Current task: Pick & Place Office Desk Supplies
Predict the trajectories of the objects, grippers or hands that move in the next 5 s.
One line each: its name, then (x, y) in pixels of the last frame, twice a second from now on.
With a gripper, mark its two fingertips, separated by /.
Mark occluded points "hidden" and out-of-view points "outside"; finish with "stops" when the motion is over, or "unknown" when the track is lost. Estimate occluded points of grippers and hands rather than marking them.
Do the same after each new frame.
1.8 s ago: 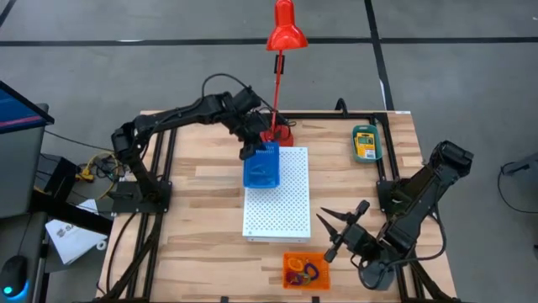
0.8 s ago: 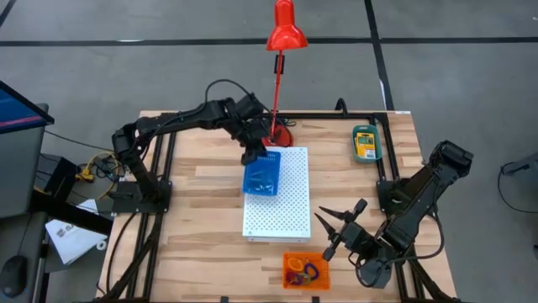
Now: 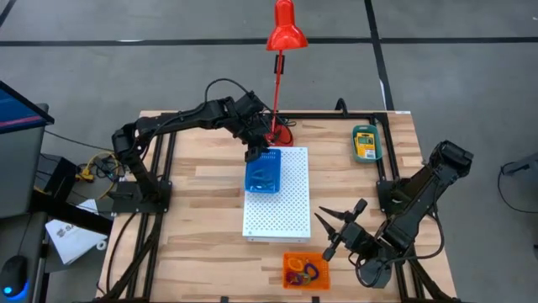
robot's left gripper: (268, 147)/(268, 151) (268, 146)/(269, 150) (268, 145)/(268, 149) (261, 135)/(261, 140) (222, 196)/(219, 202) (218, 221)/(214, 228) (219, 222)/(216, 229) stops
robot's right gripper: (315, 213)/(319, 208) (315, 213)/(319, 208) (315, 213)/(319, 208) (315, 213)/(319, 208) (330, 199)/(334, 195) (352, 160)/(357, 159) (358, 140)/(363, 140) (371, 140)/(376, 140) stops

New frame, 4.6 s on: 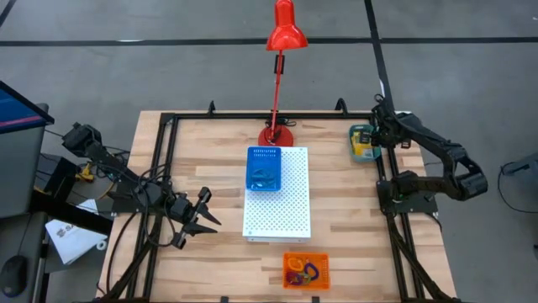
green tray with yellow package: (365, 143) (364, 143) (364, 142) (363, 143) (360, 145) (357, 148) (344, 148) (322, 150) (311, 161) (310, 171) (306, 170)
robot's left gripper: (221, 225)/(218, 232) (221, 225)/(218, 232) (221, 225)/(217, 232) (221, 225)/(218, 232) (221, 225)/(217, 232) (220, 224)/(216, 230) (218, 222)/(214, 229) (217, 221)/(213, 227) (209, 233)/(204, 239) (204, 239)/(199, 245) (205, 237)/(200, 244)
robot's right gripper: (376, 143)/(380, 144) (375, 142)/(379, 142) (369, 142)/(376, 143) (371, 143)/(372, 144) (368, 145)/(369, 145) (363, 153)/(363, 153) (357, 155)/(357, 155) (330, 151)/(330, 151) (323, 166)/(323, 166) (324, 174)/(324, 174) (321, 172)/(321, 172)

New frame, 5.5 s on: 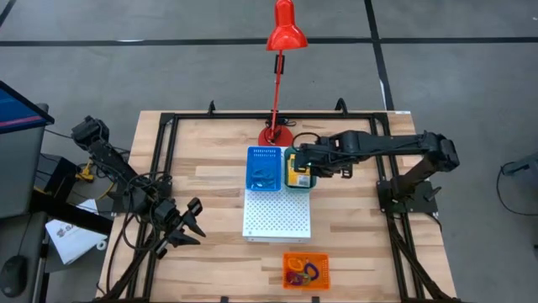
robot's right gripper: (313, 171)/(313, 171) (311, 172)/(311, 172) (312, 172)/(312, 172) (310, 171)/(312, 172) (308, 172)/(310, 173) (312, 169)/(314, 169) (309, 171)/(311, 171) (312, 165)/(314, 165) (308, 162)/(310, 161) (332, 245)/(333, 242) (339, 270)/(344, 266)

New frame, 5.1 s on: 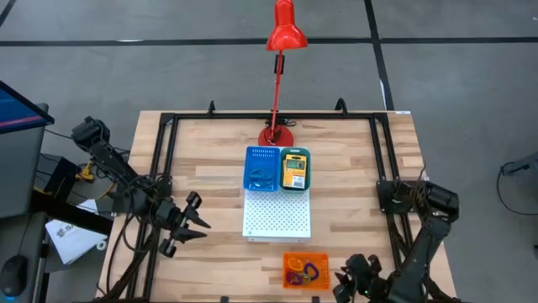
orange basket with coloured rings: (306, 270) (306, 270) (306, 270) (306, 270) (306, 270) (306, 270) (305, 270) (304, 276) (299, 284) (292, 286) (285, 276)
robot's right gripper: (335, 272)/(340, 267) (322, 273)/(331, 268) (313, 284)/(319, 277) outside/(307, 291) (306, 297)/(306, 285) (308, 294)/(308, 284) (306, 288)/(306, 287) (305, 289)/(305, 289) (300, 301)/(300, 301) outside (290, 295)/(290, 295)

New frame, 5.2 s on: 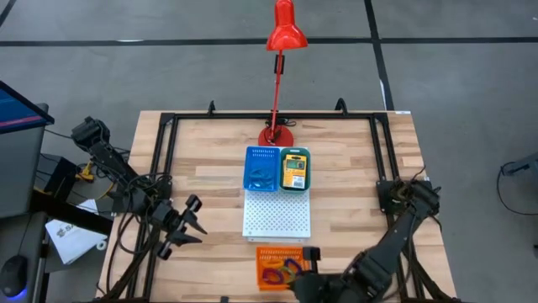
orange basket with coloured rings: (282, 268) (280, 242) (282, 231) (279, 225) (277, 219) (279, 219) (280, 218) stops
robot's right gripper: (286, 285)/(286, 285) (281, 259)/(281, 259) (282, 248)/(282, 247) (281, 241)/(281, 240) (277, 235)/(277, 235) (280, 236)/(280, 236) (280, 234)/(280, 234) (280, 233)/(280, 231) (280, 233)/(280, 229) (280, 233)/(280, 229) (282, 230)/(282, 225)

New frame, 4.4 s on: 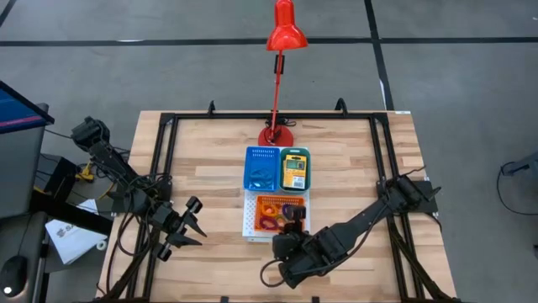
robot's left gripper: (206, 238)/(201, 244) (206, 238)/(201, 244) (207, 238)/(203, 245) (212, 212)/(211, 219) (214, 177)/(214, 183) (212, 182)/(210, 187) (211, 183)/(210, 188) (213, 168)/(213, 173) (215, 170)/(216, 175) stops
robot's right gripper: (279, 232)/(279, 228) (282, 231)/(282, 227) (292, 226)/(293, 221) (342, 239)/(343, 234) (348, 226)/(350, 221) (337, 226)/(338, 222) (339, 221)/(340, 217) (338, 221)/(339, 217) (302, 227)/(302, 223) (295, 204)/(293, 200) (324, 200)/(323, 197)

